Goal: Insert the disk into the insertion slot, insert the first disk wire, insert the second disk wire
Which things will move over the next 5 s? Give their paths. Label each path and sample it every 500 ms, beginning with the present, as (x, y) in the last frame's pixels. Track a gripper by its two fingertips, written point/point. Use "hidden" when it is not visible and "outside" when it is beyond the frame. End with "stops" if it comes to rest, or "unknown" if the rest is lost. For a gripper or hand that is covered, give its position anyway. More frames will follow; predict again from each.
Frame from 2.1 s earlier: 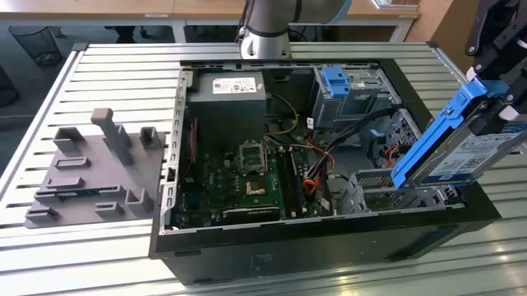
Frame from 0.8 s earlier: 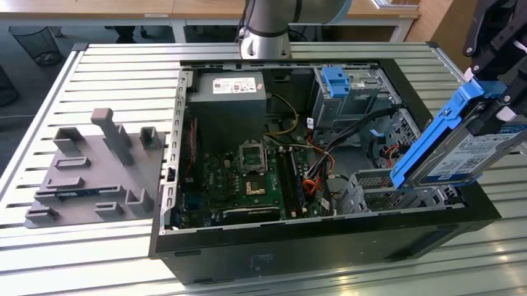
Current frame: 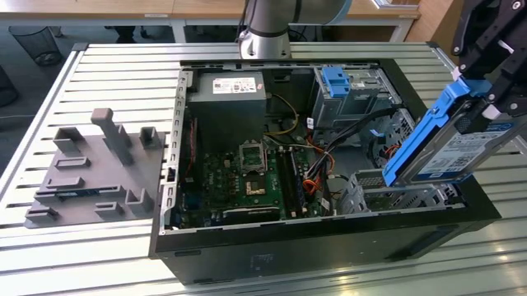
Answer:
hard disk in blue caddy: (462, 134) (456, 134) (451, 134) (447, 135) (444, 135) (440, 137) (437, 138) (435, 138) (433, 139) stops
gripper: (449, 106)/(464, 126) (442, 106)/(456, 125) (435, 107)/(449, 126) (430, 109)/(443, 128) (427, 111)/(440, 130) (423, 112)/(436, 131) (420, 113)/(432, 132) (418, 113)/(430, 132) (416, 114)/(428, 132) stops

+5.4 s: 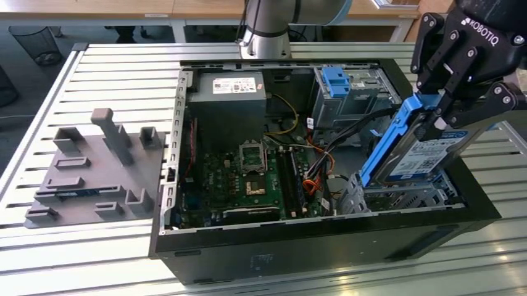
hard disk in blue caddy: (428, 141) (426, 141) (425, 141) (424, 142) (423, 143) (422, 143) (421, 144) (421, 145) stops
gripper: (413, 117)/(424, 135) (411, 117)/(422, 134) (410, 116)/(421, 134) (409, 117)/(420, 135) (408, 119)/(419, 136) (407, 120)/(418, 138) (406, 121)/(417, 139) (406, 122)/(416, 140) stops

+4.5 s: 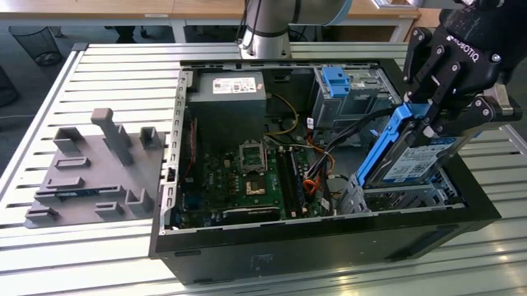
hard disk in blue caddy: (419, 147) (419, 148) (418, 149) (418, 149) (417, 150) (417, 151) (416, 152) (415, 154) (414, 155) stops
gripper: (405, 124)/(415, 142) (404, 125)/(414, 142) (404, 126)/(414, 143) (403, 127)/(413, 144) (403, 128)/(413, 145) (403, 128)/(412, 146) (402, 129)/(412, 147) (401, 131)/(411, 148) (400, 133)/(409, 150) (399, 135)/(408, 152) (397, 137)/(406, 154)

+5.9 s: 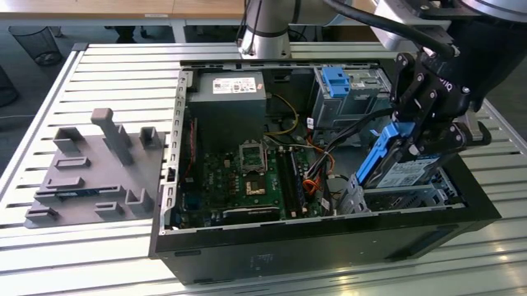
hard disk in blue caddy: (409, 161) (408, 163) (407, 164) (405, 166) (404, 167) (402, 169) (401, 171) (400, 172) (398, 174) stops
gripper: (394, 141)/(402, 157) (392, 142)/(401, 159) (391, 143)/(400, 160) (390, 145)/(399, 162) (389, 147)/(397, 163) (388, 148)/(396, 165) (386, 151)/(394, 167) (385, 152)/(393, 169) (384, 154)/(392, 171) stops

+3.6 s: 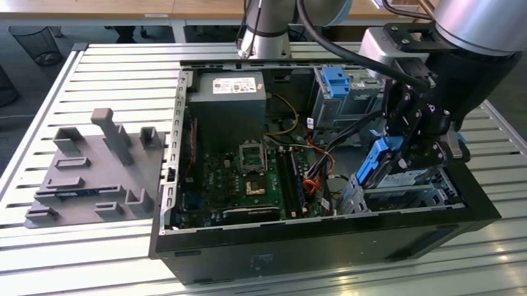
hard disk in blue caddy: (399, 173) (398, 174) (397, 176) (396, 177) (395, 179) (394, 181) (390, 185) (384, 194) (380, 201) stops
gripper: (385, 153)/(393, 169) (384, 154)/(392, 171) (383, 156)/(391, 173) (382, 158)/(389, 174) (381, 159)/(388, 176) (380, 161)/(387, 178) (378, 163)/(386, 180) (377, 162)/(386, 183) (377, 168)/(383, 180) (380, 174)/(380, 175) (380, 174)/(380, 174)

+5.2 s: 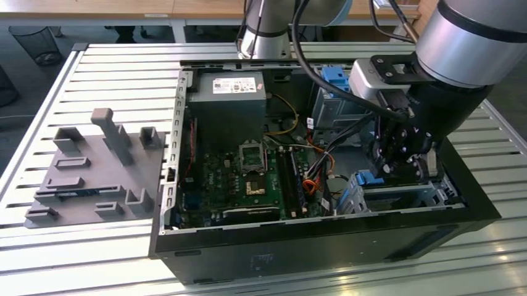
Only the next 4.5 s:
gripper: (380, 174)/(380, 174) (380, 174)/(381, 174) (382, 173)/(382, 174) (385, 173)/(385, 173) (390, 173)/(390, 173) (396, 172)/(396, 172) (399, 167)/(399, 167) (402, 158)/(403, 158) (406, 155)/(406, 156) (412, 153)/(412, 153)

